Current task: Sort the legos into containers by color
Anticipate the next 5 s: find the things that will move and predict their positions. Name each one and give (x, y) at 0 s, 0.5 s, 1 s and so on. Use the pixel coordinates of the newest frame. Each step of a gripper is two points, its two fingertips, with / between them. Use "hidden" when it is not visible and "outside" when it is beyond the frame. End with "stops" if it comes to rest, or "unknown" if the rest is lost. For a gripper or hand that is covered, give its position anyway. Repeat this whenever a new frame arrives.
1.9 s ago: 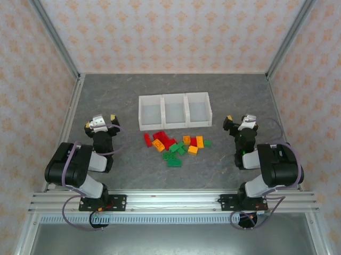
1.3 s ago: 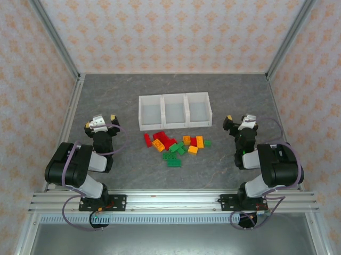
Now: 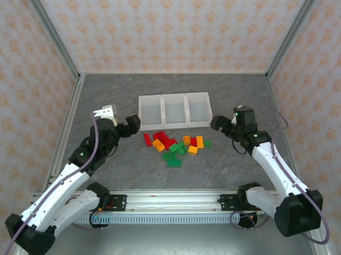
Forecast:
small green lego brick: (207, 143) hidden hidden hidden (207, 143) (208, 143) hidden hidden hidden (196, 116) (196, 116)
robot's left gripper: (117, 119)/(135, 115) (116, 132)/(135, 129) stops
robot's right gripper: (214, 122)/(229, 129) (208, 140)/(224, 145) (202, 142)/(217, 145) (202, 139)/(216, 142) (206, 141)/(216, 143) (209, 141)/(215, 142) (208, 127)/(213, 128) (197, 103)/(202, 103) (196, 109)/(204, 109) (189, 110)/(206, 111) (191, 132)/(209, 136)

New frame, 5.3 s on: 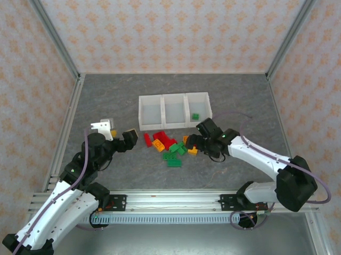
small orange lego brick: (193, 150) (193, 150) (193, 150) (193, 150) (192, 150) hidden hidden (188, 106) (179, 111) (171, 113) (169, 113)
robot's right gripper: (190, 145)/(208, 151) (184, 146)/(200, 151) (188, 147)/(201, 151) (188, 147)/(200, 150) (190, 148)/(200, 150) (193, 144)/(200, 145) (199, 113)/(206, 113) (190, 106)/(196, 106) (172, 104)/(179, 104) (166, 104)/(180, 105) (175, 110)/(194, 112)

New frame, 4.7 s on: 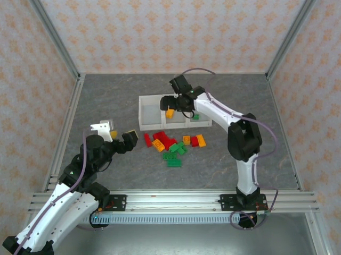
small red lego brick: (194, 141) (194, 141) (194, 141) (194, 141) (194, 142) (193, 142) (192, 142) (192, 142) (190, 140) stops
robot's right gripper: (164, 106)/(180, 107) (188, 120)/(207, 121) (206, 132)/(223, 134) (203, 136)/(219, 137) (195, 140)/(210, 140) (187, 141)/(200, 141) (194, 134)/(209, 134) (198, 142)/(213, 142) (197, 142)/(209, 142) (199, 140)/(207, 140) (201, 140)/(206, 140)

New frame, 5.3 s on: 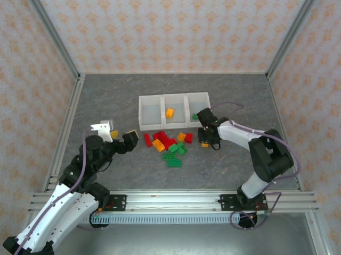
long orange lego brick: (205, 141) (192, 126) (179, 110) (175, 106) (176, 109) (177, 112) hidden hidden hidden (177, 112) (177, 112)
small orange lego brick: (181, 137) (181, 137) (181, 137) (181, 137) (181, 137) (181, 137) (181, 137) (183, 138) (184, 140) (186, 142) (186, 142)
robot's right gripper: (203, 139)/(207, 140) (190, 111)/(194, 112) (175, 103)/(179, 104) (167, 104)/(180, 105) (174, 118)/(190, 117) (178, 131)/(191, 126) (176, 138)/(187, 132) (177, 136)/(183, 133) (179, 136)/(183, 134) (181, 140)/(188, 137) (183, 135)/(188, 133)

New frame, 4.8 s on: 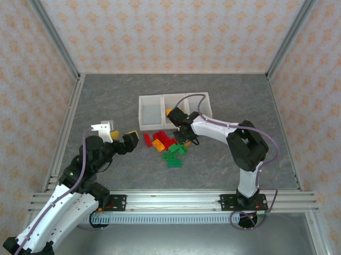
small orange lego brick: (186, 142) hidden (174, 103) (174, 106) (169, 105) (169, 105) (169, 105) (169, 105) (169, 105) hidden hidden
robot's right gripper: (183, 139)/(187, 137) (178, 114)/(183, 113) (172, 100)/(177, 99) (168, 100)/(180, 98) (176, 106)/(195, 104) (192, 128)/(211, 129) (187, 132)/(204, 133) (187, 132)/(198, 132) (184, 131)/(191, 131) (159, 102)/(166, 102) (143, 104)/(154, 104)

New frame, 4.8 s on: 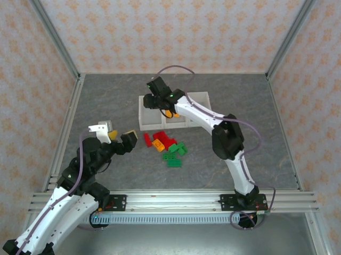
long red lego brick: (148, 140) (148, 140) (148, 140) hidden (148, 140) (147, 141) (146, 137) (155, 108) (152, 112) (149, 116) (149, 117)
robot's left gripper: (117, 131)/(134, 131) (117, 132)/(135, 131) (123, 139)/(142, 136) (130, 142)/(147, 139) (137, 136)/(151, 134) (142, 138)/(148, 137) (142, 137)/(143, 137) (156, 101)/(157, 101) (145, 105)/(151, 104) (138, 101)/(155, 98) (139, 131)/(157, 127)
robot's right gripper: (147, 102)/(154, 102) (143, 104)/(161, 103) (184, 105)/(204, 106) (198, 125)/(217, 125) (197, 125)/(215, 125) (196, 122)/(215, 122) (199, 120)/(218, 121) (201, 124)/(221, 125) (201, 126)/(221, 126) (201, 126)/(220, 127) (198, 128)/(217, 127)

